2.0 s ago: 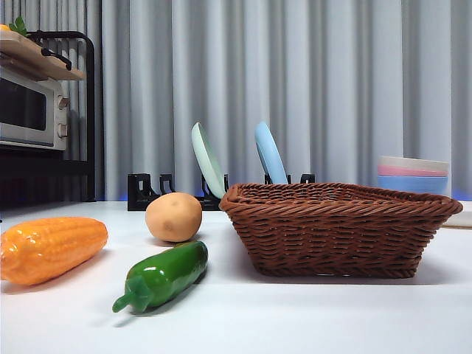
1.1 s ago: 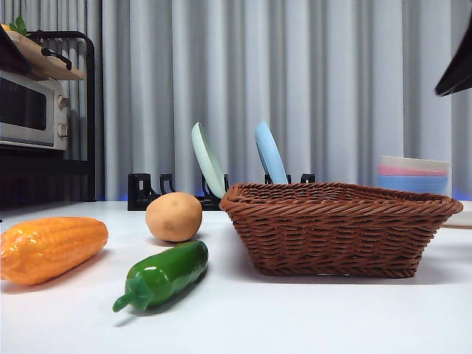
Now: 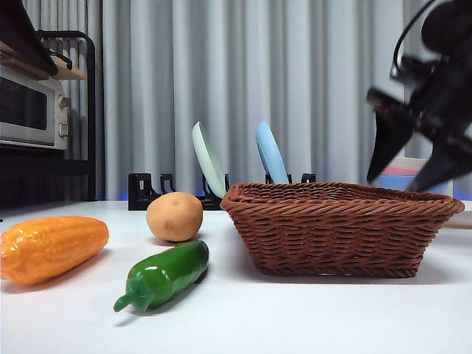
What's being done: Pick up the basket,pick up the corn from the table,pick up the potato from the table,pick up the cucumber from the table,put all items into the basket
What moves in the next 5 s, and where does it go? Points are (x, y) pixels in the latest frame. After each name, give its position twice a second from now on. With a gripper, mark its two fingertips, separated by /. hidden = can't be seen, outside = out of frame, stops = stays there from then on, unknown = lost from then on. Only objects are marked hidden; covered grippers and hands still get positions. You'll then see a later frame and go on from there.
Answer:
brown wicker basket: (340, 229) (350, 227) (372, 127) (371, 107) (359, 149) (288, 153) (289, 149) (298, 150) (301, 150) (302, 153) (290, 155)
tan potato: (174, 217) (174, 217) (174, 217) (174, 209) (180, 87) (270, 99) (281, 126) (288, 129) (291, 130) (294, 135) (283, 135)
orange corn cob: (52, 249) (52, 249) (52, 249) (52, 249) (52, 249) (52, 249) (52, 249) (52, 249) (52, 249) (47, 209) (142, 57)
left gripper: (31, 68)/(56, 72) (55, 70)/(75, 75) (131, 176)/(186, 157) (149, 205)/(205, 204) (150, 83)/(209, 78) (239, 98)/(305, 90) (212, 75)/(286, 42) (23, 45)/(98, 20) (21, 206)/(104, 201) (9, 204)/(86, 217) (109, 56)/(182, 54)
right gripper: (369, 181)/(408, 191) (369, 196)/(383, 196) (395, 99)/(407, 101) (402, 76)/(414, 78) (383, 119)/(394, 120) (319, 121)/(332, 122) (321, 116)/(334, 118) (328, 117)/(341, 120) (329, 118)/(342, 120) (331, 122)/(343, 123) (321, 122)/(334, 123)

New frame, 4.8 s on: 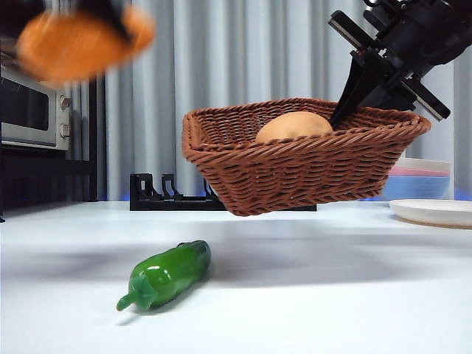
brown wicker basket: (302, 155) (276, 155) (286, 153) (318, 150) (325, 149) (326, 149) (292, 149) (251, 148) (254, 160) (219, 230) (219, 230)
tan potato: (294, 137) (270, 133) (290, 133) (320, 136) (326, 137) (327, 137) (297, 133) (262, 123) (266, 137) (233, 207) (233, 207)
orange corn cob: (83, 44) (211, 74) (232, 126) (271, 138) (280, 139) (280, 139) (244, 135) (203, 125) (209, 145) (195, 210) (195, 210)
green cucumber: (164, 275) (164, 275) (164, 275) (164, 275) (165, 275) (126, 228) hidden (210, 94) (230, 131) hidden hidden
left gripper: (43, 40)/(130, 41) (187, 76)/(244, 69) (182, 73)/(247, 40) (105, 66)/(177, 9) (124, 202)/(199, 186) (107, 226)/(166, 237) outside (206, 92)/(231, 100) (176, 33)/(242, 13) outside outside
right gripper: (331, 124)/(344, 125) (308, 120)/(322, 122) (319, 116)/(332, 118) (349, 117)/(361, 119) (356, 117)/(368, 119) (357, 117)/(369, 119) (327, 113)/(340, 115) (296, 104)/(309, 106) (299, 117)/(313, 119) (287, 198)/(300, 198) (330, 114)/(338, 116)

